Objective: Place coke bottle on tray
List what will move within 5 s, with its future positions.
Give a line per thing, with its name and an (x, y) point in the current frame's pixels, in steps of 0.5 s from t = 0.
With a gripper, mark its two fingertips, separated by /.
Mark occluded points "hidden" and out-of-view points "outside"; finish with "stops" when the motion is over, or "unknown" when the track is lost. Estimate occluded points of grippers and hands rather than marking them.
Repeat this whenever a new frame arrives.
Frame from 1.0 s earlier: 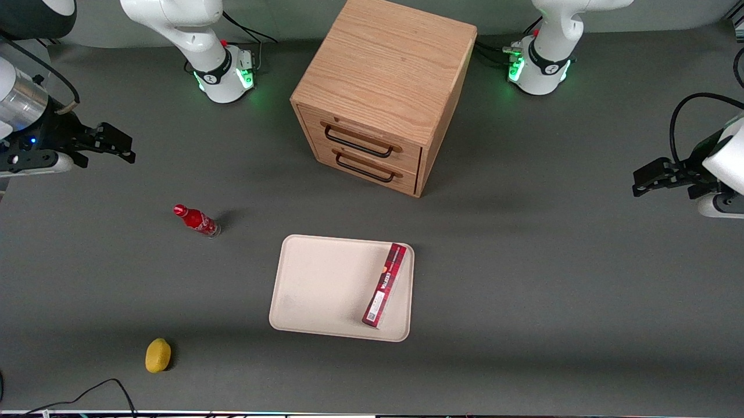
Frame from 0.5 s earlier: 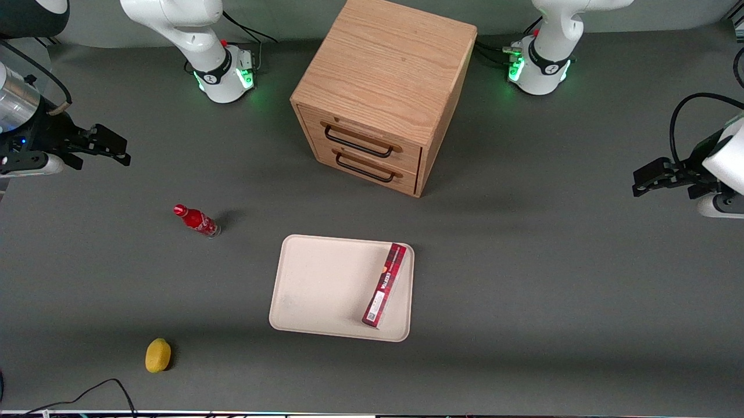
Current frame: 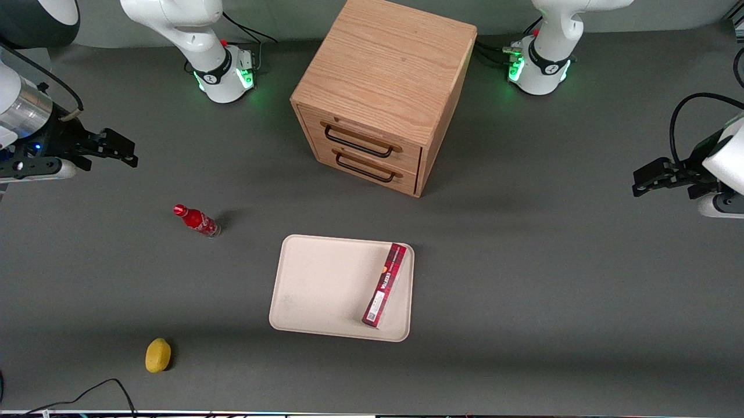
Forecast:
red coke bottle: (198, 221) (198, 221) (198, 221) (198, 221) (197, 220) (169, 207) (149, 214) (178, 244) (251, 288) (275, 306) (283, 306)
gripper: (92, 167)/(135, 163) (120, 177)/(159, 174) (147, 195)/(181, 192) (167, 208)/(195, 206) (179, 209)/(188, 209) (158, 199)/(169, 198) (81, 175)/(96, 173) (149, 233)/(163, 231) (236, 282)/(248, 282) (259, 301)/(270, 301) (269, 299)/(280, 299)

